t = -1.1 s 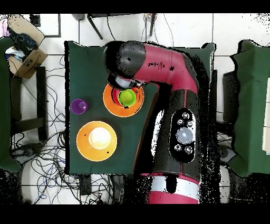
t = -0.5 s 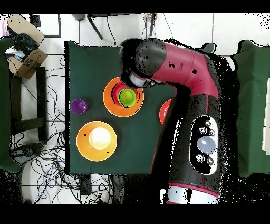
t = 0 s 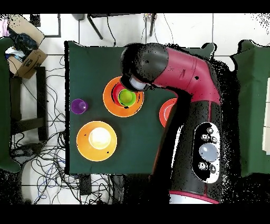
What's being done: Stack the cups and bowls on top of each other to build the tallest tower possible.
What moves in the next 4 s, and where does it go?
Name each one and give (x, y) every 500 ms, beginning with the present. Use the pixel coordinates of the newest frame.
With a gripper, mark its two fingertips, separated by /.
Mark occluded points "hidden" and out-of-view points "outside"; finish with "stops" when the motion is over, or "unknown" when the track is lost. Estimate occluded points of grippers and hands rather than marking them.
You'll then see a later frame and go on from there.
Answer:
gripper: (140, 75)/(149, 80) (127, 75)/(136, 80) (108, 79)/(116, 84) (90, 81)/(99, 87) (96, 81)/(103, 87) (103, 89)/(110, 94) (99, 90)/(105, 96) (93, 89)/(99, 95) (93, 89)/(99, 95)

